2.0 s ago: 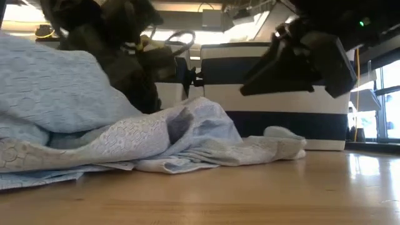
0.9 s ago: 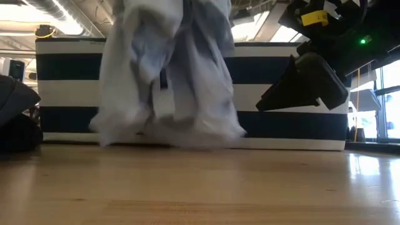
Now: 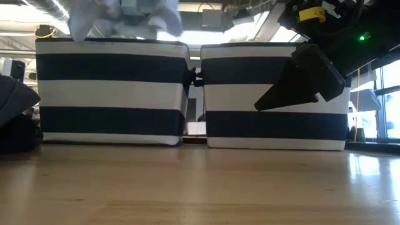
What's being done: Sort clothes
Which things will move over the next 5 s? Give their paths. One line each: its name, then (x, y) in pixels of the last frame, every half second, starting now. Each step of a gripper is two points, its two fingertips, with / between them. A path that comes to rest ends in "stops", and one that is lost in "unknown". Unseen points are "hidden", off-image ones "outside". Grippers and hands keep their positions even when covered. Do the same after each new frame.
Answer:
light blue patterned shirt: (126, 9) (132, 28) (132, 53) hidden hidden hidden hidden hidden hidden hidden hidden
left gripper: outside outside (145, 21)/(151, 19) (141, 60)/(149, 59) (136, 80)/(148, 79) (130, 70)/(149, 69) (121, 46)/(136, 45) (112, 21)/(117, 19) outside outside outside

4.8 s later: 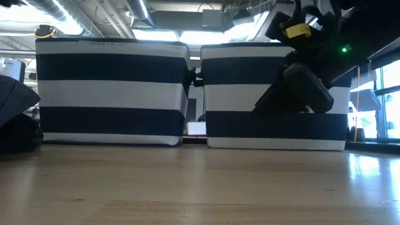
dark grey shorts: (11, 101) (11, 104) (34, 128) (68, 121) (80, 115) (78, 112) (76, 112) (81, 117) (86, 121) (91, 125) (124, 124)
left gripper: outside outside (9, 94)/(17, 94) (57, 87)/(67, 86) (70, 69)/(82, 67) (49, 55)/(64, 52) (9, 66)/(26, 63) outside outside outside outside
right gripper: (252, 114)/(256, 105) (248, 112)/(252, 103) (246, 112)/(251, 103) (246, 112)/(251, 103) (246, 112)/(251, 103) (246, 112)/(251, 103) (246, 112)/(251, 103) (245, 115)/(250, 105) (245, 118)/(250, 108) stops

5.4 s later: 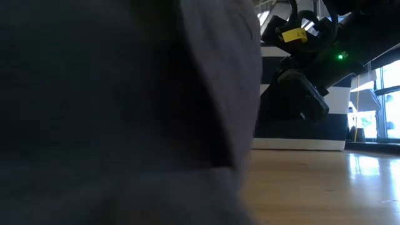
dark grey shorts: (122, 109) (128, 66) (102, 63) (102, 40) (105, 19) (106, 43) (106, 45) (113, 44) stops
left gripper: outside outside outside outside outside (143, 25)/(149, 23) (143, 67)/(149, 66) (150, 75)/(159, 73) (147, 58)/(158, 56) (125, 37)/(137, 34) (86, 33)/(95, 30)
right gripper: (246, 121)/(249, 111) (247, 120)/(249, 111) (246, 120)/(249, 111) (243, 119)/(246, 110) (239, 119)/(242, 111) stops

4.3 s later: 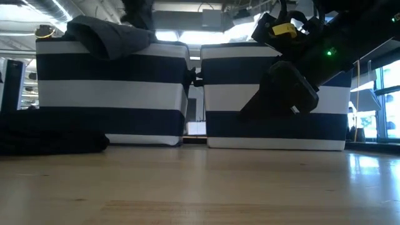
dark grey shorts: (114, 46) (114, 46) (114, 46) (115, 44) (115, 40) (116, 40) (118, 45) (119, 56) (119, 61) (119, 57) (119, 55)
left gripper: (141, 39)/(154, 36) (102, 34)/(112, 32) (63, 30)/(71, 27) (82, 40)/(89, 37) (93, 20)/(99, 18) (106, 10)/(112, 7) (120, 31)/(126, 30) (127, 63)/(133, 62) (129, 76)/(138, 75) (126, 63)/(140, 62) (119, 38)/(134, 36)

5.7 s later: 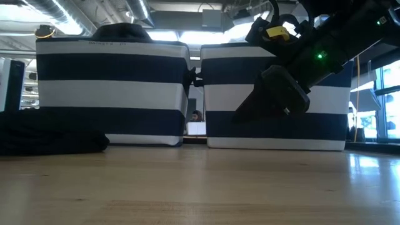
black underwear with white tag: (47, 133) (47, 133) (47, 133) (47, 133) (47, 133) (47, 133) (48, 136) (54, 137) (61, 139) (81, 133) (110, 121)
left gripper: outside outside outside outside (33, 79)/(42, 74) (18, 116)/(32, 112) (16, 136)/(27, 133) (23, 138)/(32, 136) (33, 137)/(39, 136) (54, 122)/(61, 120) (88, 95)/(93, 92)
right gripper: (231, 122)/(234, 114) (231, 122)/(234, 114) (231, 122)/(234, 114) (231, 122)/(234, 114) (230, 122)/(233, 114) (230, 122)/(233, 114) (230, 122)/(233, 114) (230, 122)/(233, 114) (230, 122)/(233, 114) (224, 109)/(225, 100) (209, 76)/(205, 63)

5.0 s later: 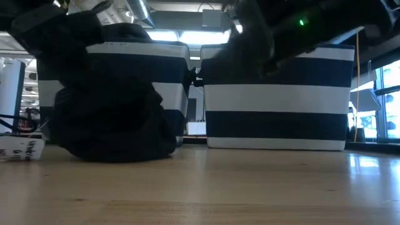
black underwear with white tag: (110, 121) (127, 106) (135, 97) (135, 93) (133, 93) (131, 92) (162, 75) (214, 22) (250, 9) hidden hidden
left gripper: (88, 95)/(93, 92) (105, 72)/(109, 68) (113, 54)/(117, 50) (115, 46)/(119, 41) (115, 42)/(119, 36) (115, 38)/(120, 31) (82, 53)/(112, 43) (74, 71)/(95, 65) stops
right gripper: (209, 76)/(205, 63) (179, 58)/(161, 35) (151, 57)/(136, 24) (137, 57)/(128, 28) (133, 50)/(127, 31) (130, 43)/(126, 33) (150, 13)/(148, 7) outside outside outside (255, 76)/(250, 74)

